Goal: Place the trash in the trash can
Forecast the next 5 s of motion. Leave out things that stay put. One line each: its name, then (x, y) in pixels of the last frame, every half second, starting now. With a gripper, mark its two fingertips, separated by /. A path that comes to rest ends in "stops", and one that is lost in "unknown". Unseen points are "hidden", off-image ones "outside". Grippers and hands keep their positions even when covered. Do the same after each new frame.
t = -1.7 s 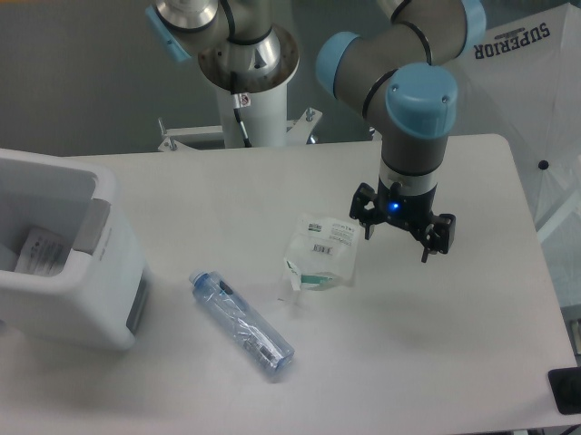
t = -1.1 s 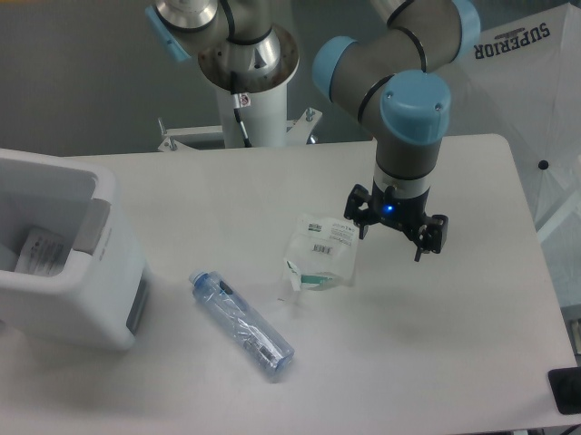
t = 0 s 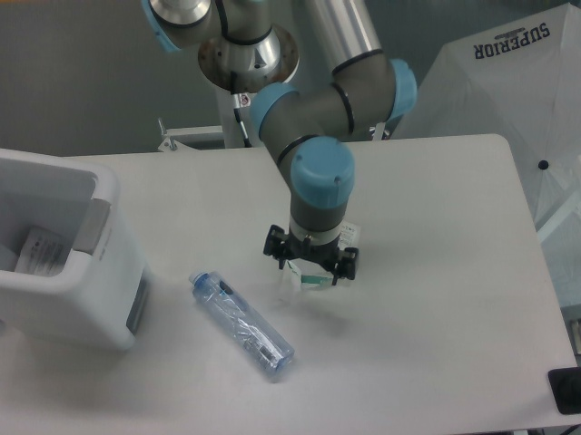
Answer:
white plastic wrapper: (320, 253) (322, 258) (323, 263) (308, 277) (259, 289) (172, 254) (87, 195) (33, 172) (29, 198) (37, 233) (42, 263)
gripper: (338, 276)/(290, 263) (322, 283)/(283, 270) (309, 276)/(309, 276) (306, 275)/(306, 275) (264, 263)/(264, 263) (189, 206)/(189, 206) (105, 127)/(105, 127) (38, 113)/(38, 113) (27, 132)/(8, 119) (53, 163)/(0, 128) (156, 219)/(86, 184)

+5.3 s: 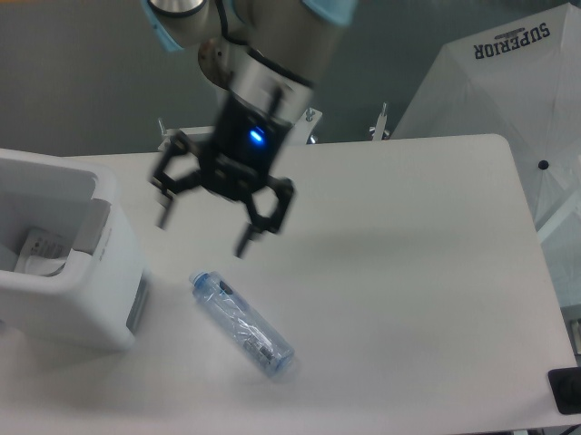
clear plastic bottle: (242, 324) (242, 324) (242, 324) (242, 324) (242, 323) (242, 320) (253, 314) (250, 321) (238, 340) (202, 351) (102, 301)
gripper: (251, 250)/(183, 226) (319, 295)/(262, 294) (320, 319)/(269, 330) (312, 333)/(265, 350) (304, 325)/(259, 342) (297, 330)/(255, 346) (288, 335)/(262, 344) (290, 341)/(262, 351) (287, 368)/(253, 377) (242, 368)/(198, 371) (155, 326)/(101, 315)

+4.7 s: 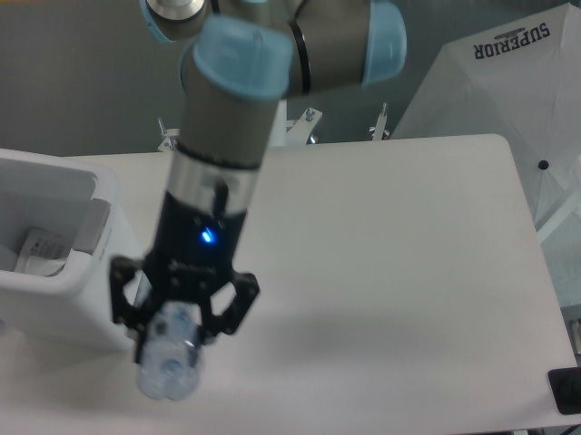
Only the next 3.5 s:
clear plastic bottle: (172, 340) (46, 270) (41, 256) (35, 241) (28, 235) (24, 240) (26, 234) (26, 225)
gripper: (205, 355)/(156, 352) (90, 301)/(32, 285) (29, 270)/outside (25, 257)/outside (45, 244)/outside (110, 258)/(32, 228) (294, 270)/(222, 258) (400, 271)/(339, 268)

